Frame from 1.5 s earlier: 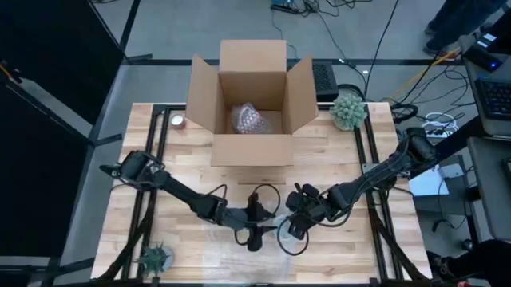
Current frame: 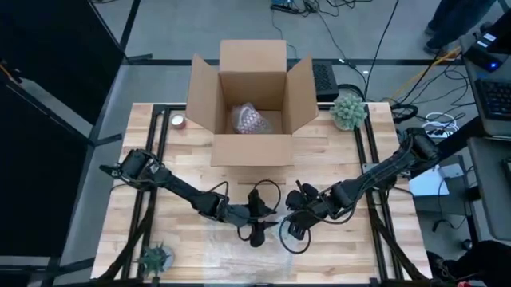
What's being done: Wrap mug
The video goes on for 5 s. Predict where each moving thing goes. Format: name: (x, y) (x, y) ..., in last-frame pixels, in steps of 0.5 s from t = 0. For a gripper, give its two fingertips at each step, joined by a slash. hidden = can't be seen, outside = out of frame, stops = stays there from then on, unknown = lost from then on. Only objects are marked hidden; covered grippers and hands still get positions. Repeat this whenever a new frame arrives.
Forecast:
white and pale blue mug: (287, 228) (286, 229) (286, 230) (286, 230) (286, 231) (286, 233) (283, 236) (280, 238) stops
left gripper: (277, 212)/(279, 223) (272, 214)/(274, 225) (267, 217)/(269, 227) (263, 219)/(264, 230) (265, 219)/(267, 226) (265, 219)/(268, 225) (264, 221)/(266, 229) (262, 223)/(264, 233) (264, 220)/(266, 230) (267, 220)/(268, 230) (272, 230)/(272, 240)
right gripper: (287, 217)/(289, 220) (286, 218)/(288, 221) (285, 219)/(286, 222) (283, 220)/(285, 223) (285, 221)/(287, 224) (286, 223)/(288, 226) (285, 225)/(287, 229) (284, 228)/(286, 231) (280, 231)/(282, 234) (277, 234)/(279, 237) (277, 234)/(279, 237)

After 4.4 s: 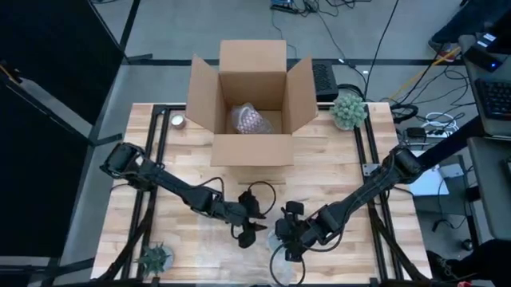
left gripper: (266, 218)/(267, 227) (271, 230)/(271, 240) (273, 230)/(273, 240) stops
right gripper: (277, 234)/(279, 237) (277, 234)/(279, 237) (276, 236)/(278, 239) (276, 238)/(277, 241) (274, 239)/(276, 242) (273, 239)/(274, 242) (274, 238)/(276, 241) (283, 232)/(285, 236) (288, 228)/(290, 232) (283, 229)/(285, 233) (283, 228)/(285, 233)

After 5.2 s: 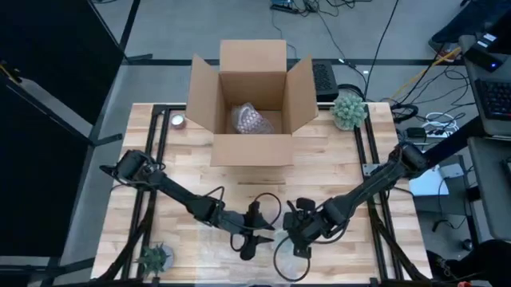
white and pale blue mug: (282, 242) (282, 242) (282, 242) (283, 238) (286, 233) stops
left gripper: (275, 230)/(275, 241) (261, 226)/(261, 237) (260, 233)/(259, 244) (270, 228)/(269, 239) (273, 223)/(273, 234) (263, 218)/(263, 230) (244, 213)/(243, 224) (218, 216)/(215, 226) (205, 228)/(201, 238) (207, 230)/(205, 236) (211, 231)/(210, 235)
right gripper: (284, 227)/(287, 233) (304, 231)/(310, 242) (299, 240)/(302, 252) (294, 235)/(296, 246) (294, 230)/(297, 241) (298, 230)/(301, 240) (301, 232)/(303, 241) (301, 235)/(302, 240) stops

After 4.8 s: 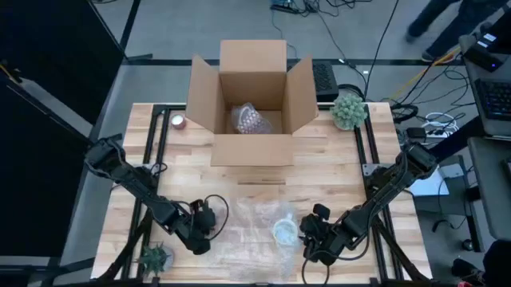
clear bubble wrap sheet: (251, 241) (252, 241) (252, 241) (252, 241) (256, 241) (262, 240) (269, 240) (273, 240) (276, 239) stops
left gripper: (209, 230)/(208, 234) (214, 233)/(213, 235) (221, 231)/(220, 234) (215, 235)/(215, 237) (224, 234)/(224, 236) (243, 230)/(243, 232) (262, 226)/(262, 229) (274, 226)/(274, 228) (283, 225)/(283, 228) (286, 221)/(286, 224) (283, 221)/(282, 225)
right gripper: (299, 236)/(300, 238) (299, 236)/(300, 238) (299, 236)/(300, 238) (299, 236)/(300, 238) (298, 236)/(299, 239) (298, 236)/(298, 239) (297, 237)/(298, 239) (301, 233)/(301, 240) (301, 226)/(299, 238) (286, 217)/(282, 228) (285, 220)/(280, 230)

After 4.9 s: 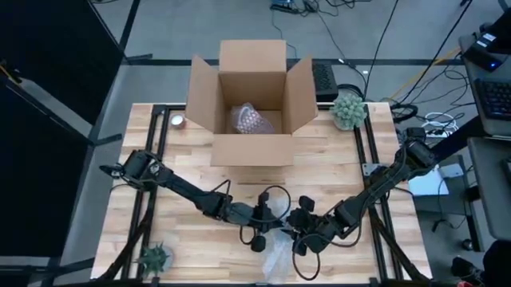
white and pale blue mug: (281, 231) (282, 231) (283, 230) (283, 230) (283, 230) (284, 229) (286, 227) (284, 229) (287, 227) (291, 225) (294, 226)
clear bubble wrap sheet: (278, 239) (281, 239) (282, 239) (282, 240) (283, 240) (284, 238) (286, 235) (285, 236) (289, 232) (294, 228) (298, 228)
left gripper: (284, 222)/(284, 225) (277, 219)/(275, 228) (265, 224)/(264, 236) (275, 229)/(272, 242) (285, 231)/(281, 244) (286, 228)/(283, 241) (288, 225)/(285, 237) (284, 228)/(282, 241) (286, 221)/(284, 234) (289, 213)/(287, 226) (289, 213)/(288, 225)
right gripper: (284, 220)/(280, 230) (286, 221)/(281, 230) (287, 221)/(282, 231) (287, 221)/(282, 232) (287, 222)/(283, 232) (288, 223)/(285, 234) (289, 224)/(287, 237) (279, 224)/(279, 235) (279, 222)/(279, 234) (282, 220)/(282, 231) (299, 212)/(300, 223)

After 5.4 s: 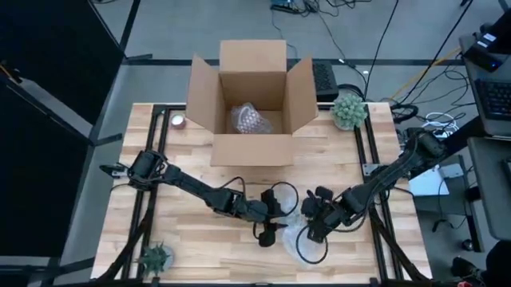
white and pale blue mug: (294, 226) (287, 226) stops
clear bubble wrap sheet: (298, 228) (287, 231) (284, 233) (283, 233) (283, 233) (284, 233) (285, 233) (285, 231) stops
right gripper: (302, 210)/(303, 221) (293, 213)/(297, 223) (293, 205)/(295, 216) (282, 216)/(284, 221) (279, 219)/(281, 223) (278, 218)/(280, 222) (277, 218)/(278, 222) (274, 221)/(275, 225) (275, 221)/(276, 225) (280, 218)/(282, 226) (279, 221)/(280, 230)

